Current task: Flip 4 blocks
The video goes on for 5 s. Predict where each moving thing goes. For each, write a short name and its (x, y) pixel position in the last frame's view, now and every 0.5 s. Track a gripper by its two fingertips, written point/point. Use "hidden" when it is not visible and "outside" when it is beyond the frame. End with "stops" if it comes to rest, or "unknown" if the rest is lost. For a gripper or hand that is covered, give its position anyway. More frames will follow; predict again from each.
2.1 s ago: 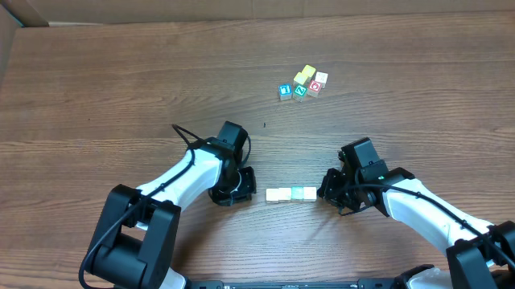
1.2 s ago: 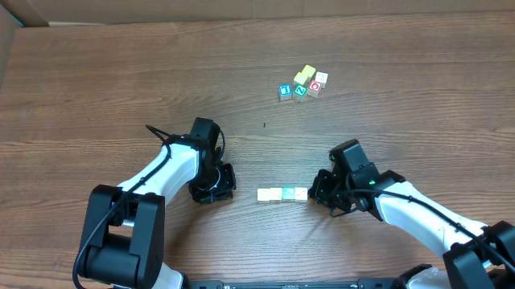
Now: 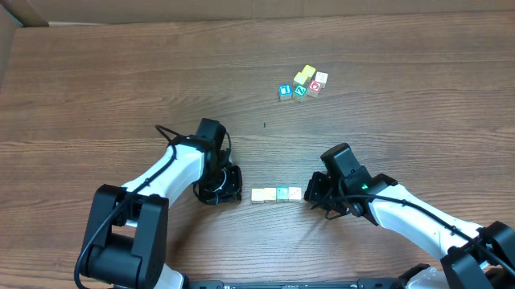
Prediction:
yellow block: (257, 195) (257, 195) (257, 195) (257, 195) (257, 195) (257, 195) (256, 195) (255, 194) (257, 187) (260, 181) (262, 177)
pale yellow block: (270, 195) (270, 195) (270, 195) (269, 195) (269, 195) (269, 195) (268, 195) (267, 194) (269, 190) (271, 186) (272, 184)
robot's left gripper: (238, 200)/(238, 199) (245, 195)/(245, 195) (247, 195)/(247, 195) (247, 195)/(247, 195) (245, 198)/(245, 198) (247, 195)/(247, 194) (246, 194)/(246, 194) (247, 193)/(247, 193) (249, 184)/(249, 184) (253, 176)/(253, 176) (254, 172)/(254, 172)
robot's right gripper: (307, 195)/(307, 195) (305, 196)/(305, 196) (305, 195)/(305, 195) (303, 196)/(303, 196) (303, 196)/(303, 196) (303, 196)/(303, 196) (301, 196)/(301, 196) (301, 197)/(301, 197) (300, 201)/(300, 201) (299, 206)/(299, 206) (291, 215)/(291, 215)

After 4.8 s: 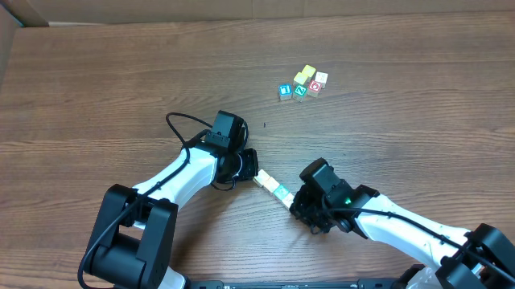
robot's left gripper: (254, 172)/(254, 172) (255, 170)/(256, 170) (254, 168)/(254, 168) (198, 139)/(198, 139) (134, 158)/(145, 149) (122, 169)/(158, 141) stops
robot's right gripper: (293, 212)/(293, 212) (289, 214)/(289, 214) (296, 220)/(296, 220) (310, 167)/(310, 167) (306, 155)/(306, 155) (298, 165)/(298, 165) (298, 170)/(298, 170) (290, 184)/(290, 184) (297, 183)/(297, 183) (299, 194)/(299, 194) (298, 197)/(298, 197)

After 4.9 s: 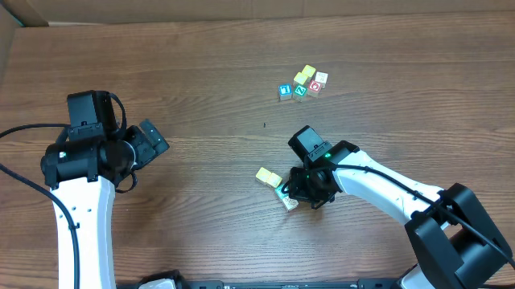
robot's left gripper: (122, 169)/(158, 142) (122, 169)/(158, 142) (122, 169)/(158, 142) (122, 169)/(158, 141) (156, 157)/(163, 152) (107, 188)/(136, 154) (102, 190)/(130, 157) stops
robot's right gripper: (298, 196)/(298, 196) (295, 187)/(295, 187) (290, 162)/(290, 162) (317, 156)/(317, 156) (346, 154)/(364, 157) (280, 155)/(301, 141) (265, 180)/(282, 163) (270, 187)/(284, 174) stops

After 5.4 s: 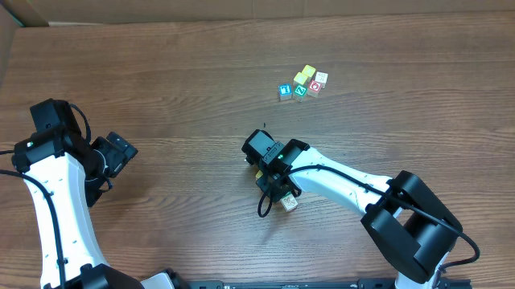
robot's right gripper: (273, 188)/(284, 178) (264, 184)/(278, 171) (268, 185)/(278, 176) (270, 184)/(278, 177) (270, 187)/(284, 176) (259, 175)/(278, 161) (261, 174)/(275, 164) (266, 175)/(276, 168) stops

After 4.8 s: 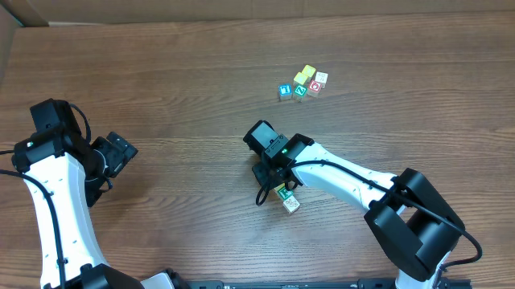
robot's left gripper: (102, 191)/(130, 157) (102, 191)/(130, 157) (102, 191)/(130, 157) (102, 191)/(130, 157) (102, 191)/(130, 157) (102, 191)/(130, 157) (102, 191)/(130, 157) (102, 191)/(130, 157) (102, 191)/(130, 157) (102, 191)/(130, 157) (99, 176)/(125, 142)
robot's right gripper: (265, 177)/(277, 170) (267, 177)/(280, 170) (262, 179)/(284, 165) (287, 157)/(288, 156) (324, 178)/(324, 178) (312, 189)/(312, 189) (303, 182)/(304, 182) (294, 189)/(294, 189) (293, 189)/(293, 189) (297, 189)/(297, 189) (313, 189)/(313, 189)

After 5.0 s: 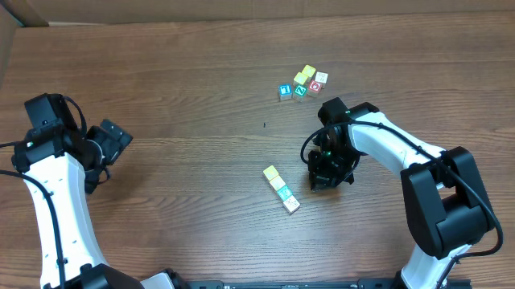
robot's left gripper: (99, 176)/(125, 142) (142, 166)/(163, 141) (221, 127)/(243, 119) (241, 130)/(242, 130) (256, 144)/(256, 144) (257, 150)/(257, 150) (260, 159)/(260, 159) (261, 164)/(261, 164) (266, 165)/(266, 165) (269, 163)/(269, 163) (271, 164)/(271, 164)
robot's right gripper: (313, 189)/(313, 189) (324, 192)/(324, 192) (322, 199)/(322, 199) (316, 216)/(316, 216) (311, 215)/(311, 215) (302, 221)/(302, 221) (299, 217)/(299, 217) (300, 220)/(300, 220) (297, 217)/(297, 217) stops

